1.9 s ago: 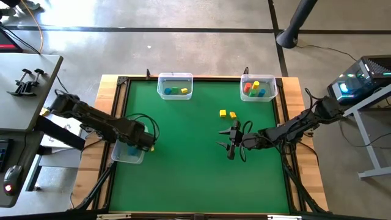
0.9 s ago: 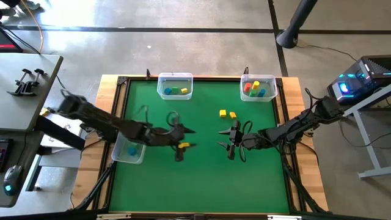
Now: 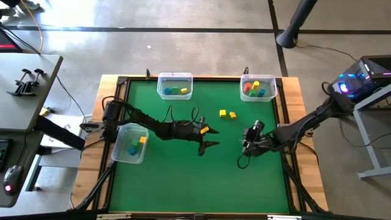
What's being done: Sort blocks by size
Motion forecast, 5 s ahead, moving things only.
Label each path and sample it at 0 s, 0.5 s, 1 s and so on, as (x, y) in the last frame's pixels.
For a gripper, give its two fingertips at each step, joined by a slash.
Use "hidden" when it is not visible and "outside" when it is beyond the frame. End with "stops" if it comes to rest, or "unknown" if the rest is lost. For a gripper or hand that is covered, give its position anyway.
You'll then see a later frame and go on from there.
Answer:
yellow wedge block: (233, 115) (233, 115) (233, 115) (233, 115) (230, 117) (224, 123) (218, 130) (213, 134) (212, 136) hidden hidden
robot's left gripper: (219, 134)/(219, 143) (216, 127)/(219, 134) (217, 131)/(218, 138) (217, 131)/(218, 138) (217, 131)/(218, 139) (217, 134)/(219, 143) (215, 135)/(215, 144) (214, 131)/(215, 140) stops
robot's right gripper: (240, 139)/(243, 132) (235, 139)/(238, 132) (233, 121)/(237, 115) (232, 120)/(236, 114) (230, 118)/(233, 114) (231, 122)/(232, 121) (218, 130)/(219, 129) (213, 136)/(213, 135) (213, 137)/(213, 135) (213, 138)/(213, 135) (217, 127)/(217, 120)

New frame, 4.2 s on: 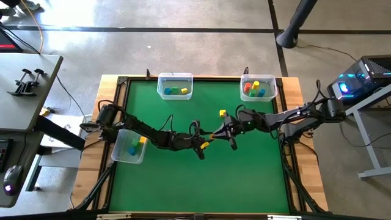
yellow wedge block: (212, 136) hidden hidden hidden hidden hidden hidden hidden (180, 88) stops
robot's left gripper: (214, 133)/(215, 137) (214, 135)/(215, 137) (207, 122)/(207, 123) (175, 92)/(176, 93) (175, 88)/(176, 89) (178, 89)/(179, 90) (176, 87)/(180, 90) (187, 92)/(190, 96) (214, 124)/(215, 129) (225, 118)/(227, 124) (224, 108)/(227, 117)
robot's right gripper: (213, 137)/(213, 135) (214, 138)/(213, 133) (223, 124)/(224, 117) (225, 132)/(227, 125) (225, 132)/(227, 125) (226, 133)/(228, 126) (227, 133)/(229, 126) (229, 133)/(232, 126) (233, 149)/(234, 142) stops

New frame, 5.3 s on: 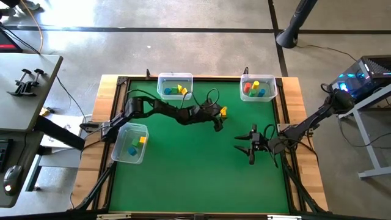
yellow cube: (223, 113) (224, 114) (227, 117) (220, 131) (196, 138) (182, 136) (177, 135) (160, 131) (147, 125) hidden hidden
robot's left gripper: (223, 108)/(227, 118) (224, 113)/(226, 121) (227, 117)/(229, 120) (222, 127)/(222, 131) (194, 135)/(194, 140) (181, 134)/(182, 138) (178, 133)/(180, 137) (162, 130)/(164, 134) (143, 126)/(146, 128) (136, 140)/(139, 142) (135, 138)/(138, 140)

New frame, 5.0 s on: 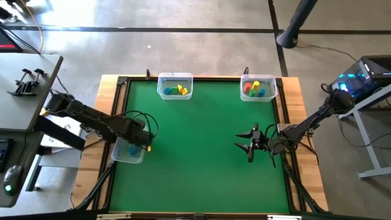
robot's left gripper: (135, 138)/(138, 140) (134, 139)/(138, 141) (132, 143)/(136, 146) (129, 139)/(135, 145) (183, 135)/(183, 143) (192, 114)/(192, 122) (171, 113)/(171, 114) (162, 117)/(162, 117) (156, 121)/(156, 121) (156, 125)/(156, 125) (157, 125)/(157, 125)
robot's right gripper: (234, 143)/(235, 136) (234, 143)/(236, 136) (234, 143)/(236, 136) (234, 143)/(236, 136) (235, 143)/(236, 136) (238, 134)/(238, 134) (248, 130)/(248, 130) (247, 136)/(247, 136) stops

